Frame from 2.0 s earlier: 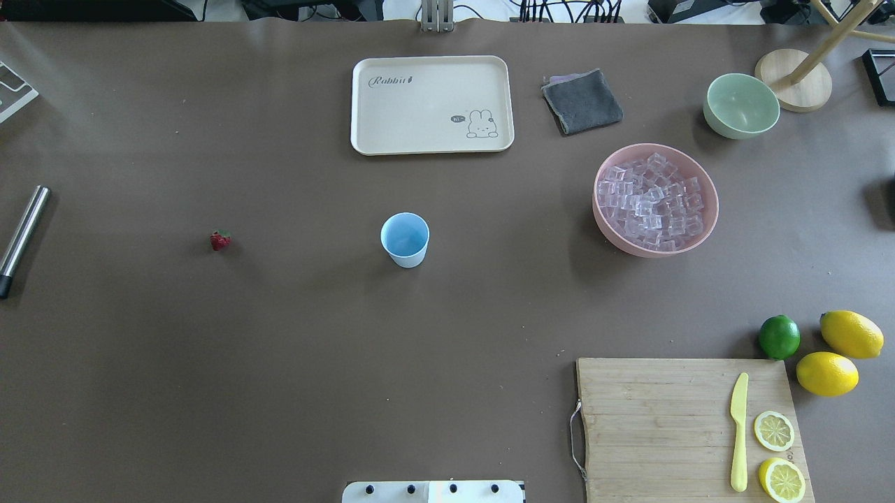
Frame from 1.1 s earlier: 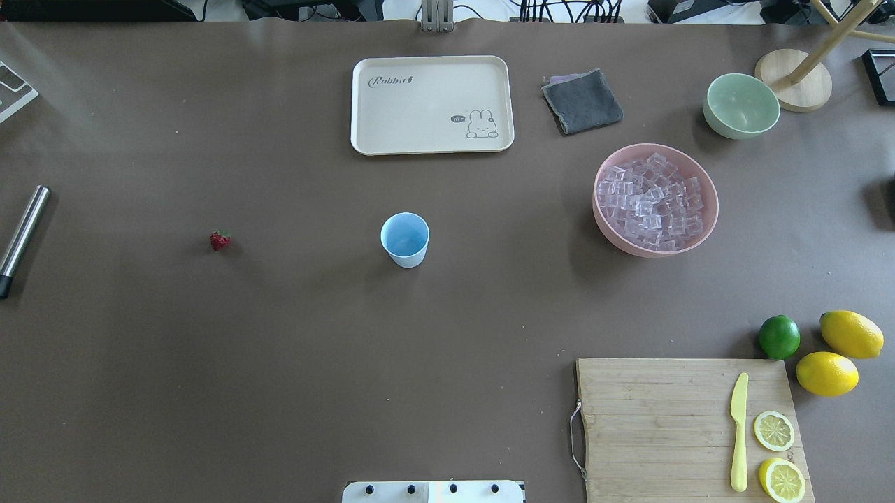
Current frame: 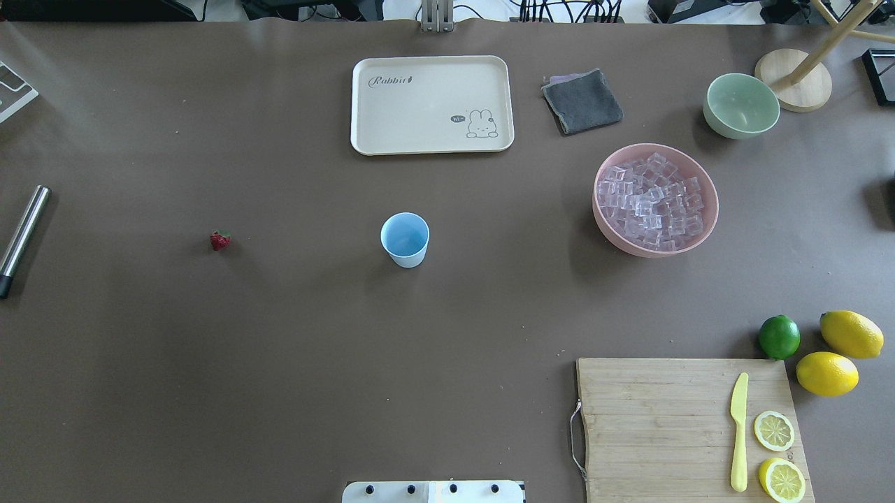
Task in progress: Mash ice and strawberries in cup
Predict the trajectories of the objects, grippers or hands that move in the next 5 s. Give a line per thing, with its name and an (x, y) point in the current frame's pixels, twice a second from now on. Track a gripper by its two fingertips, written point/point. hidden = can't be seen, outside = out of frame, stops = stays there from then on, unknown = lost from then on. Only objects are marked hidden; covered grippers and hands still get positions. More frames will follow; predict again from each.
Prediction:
clear ice cube: (646, 212) (646, 212) (646, 212) (646, 212) (646, 212) (646, 212) (646, 212) (646, 216) (646, 219) (621, 202) (590, 181)
robot's left gripper: outside outside outside/(3, 125) outside/(7, 121) outside/(6, 110) outside/(11, 107) outside/(16, 106) stops
robot's right gripper: outside (830, 111)/(888, 108) (653, 155)/(707, 158) (618, 193)/(669, 192) (615, 201)/(663, 198) (620, 206)/(668, 202) (620, 209)/(666, 206) (623, 217)/(659, 214) (630, 218)/(647, 217) (629, 216)/(645, 215) (635, 195)/(653, 195)

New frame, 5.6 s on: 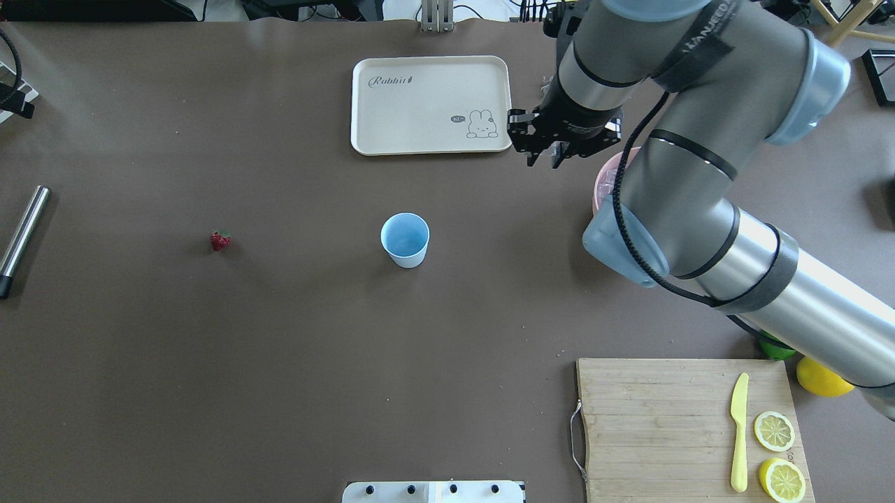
robot's left gripper: outside/(22, 110) outside/(25, 115) outside/(29, 118) outside/(33, 119) outside/(34, 118) outside/(33, 118) outside/(35, 117) outside/(37, 116) outside/(43, 112) outside/(43, 113) outside/(39, 119)
robot's right gripper: (533, 161)/(554, 162) (411, 177)/(431, 179) (390, 200)/(408, 202) (389, 219)/(407, 220) (390, 225)/(412, 227) (376, 204)/(433, 207) (507, 161)/(564, 156) (610, 158)/(661, 141) (636, 173)/(685, 155) (633, 198)/(680, 180) (622, 212)/(668, 193)

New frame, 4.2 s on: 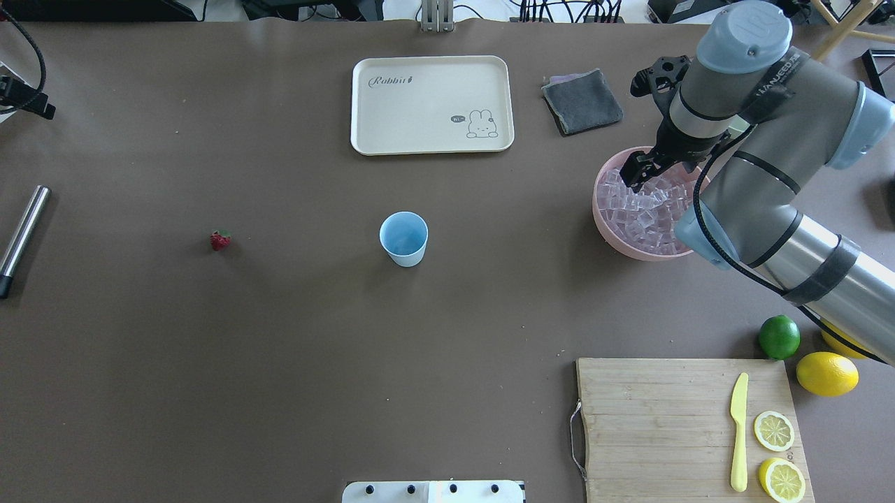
clear ice cube: (649, 204) (649, 204) (649, 204) (649, 204) (649, 204) (653, 190) (633, 159) (535, 147) (473, 140) hidden hidden
robot's right gripper: (634, 187)/(682, 168) (630, 207)/(676, 188) (620, 213)/(666, 194) (622, 214)/(665, 196) (624, 213)/(656, 200) (625, 203)/(658, 191) (615, 156)/(653, 146) (526, 136)/(571, 134) (404, 152)/(449, 155) (379, 196)/(420, 197) (383, 214)/(423, 214)

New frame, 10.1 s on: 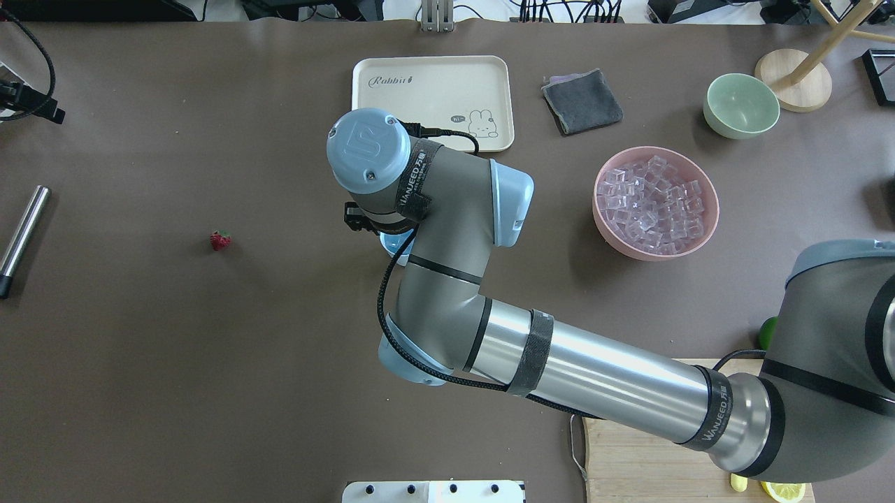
red strawberry: (220, 240) (220, 240) (220, 240) (220, 240) (220, 240) (220, 240) (220, 241) (220, 243) (220, 240) (272, 211) (343, 209)
robot's left gripper: outside/(53, 116) (37, 100)/(89, 112) (143, 161)/(193, 172) (173, 202)/(221, 213) (180, 210)/(228, 222) (193, 233)/(241, 244) (201, 238)/(245, 250) (201, 235)/(238, 245) (214, 237)/(230, 241) (250, 201)/(267, 205) (338, 205)/(356, 206)
robot's right gripper: (381, 229)/(427, 228) (381, 176)/(439, 179) (571, 75)/(630, 74) (808, 69)/(863, 54) outside outside stops

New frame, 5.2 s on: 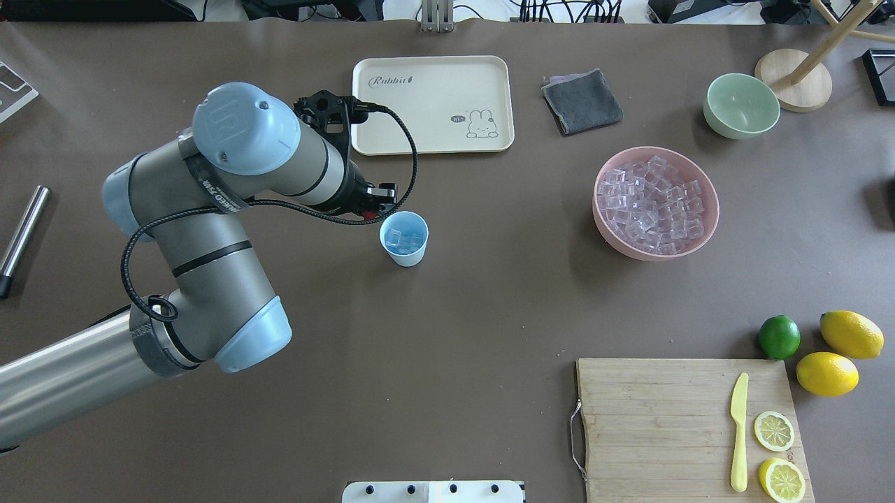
red strawberry: (369, 212) (401, 223) (407, 244) stops
steel muddler with black tip: (22, 242) (22, 242) (22, 242) (22, 242) hidden (22, 242) (22, 242) (24, 242) (25, 243) (28, 235) (31, 212)
robot's left gripper: (359, 210)/(377, 210) (387, 218)/(405, 218) (388, 225)/(414, 226) (300, 195)/(353, 195) (54, 126)/(110, 126) outside/(1, 136) outside/(35, 184) (12, 204)/(60, 208) (13, 212)/(55, 216) (26, 212)/(41, 214) (40, 167)/(56, 169)

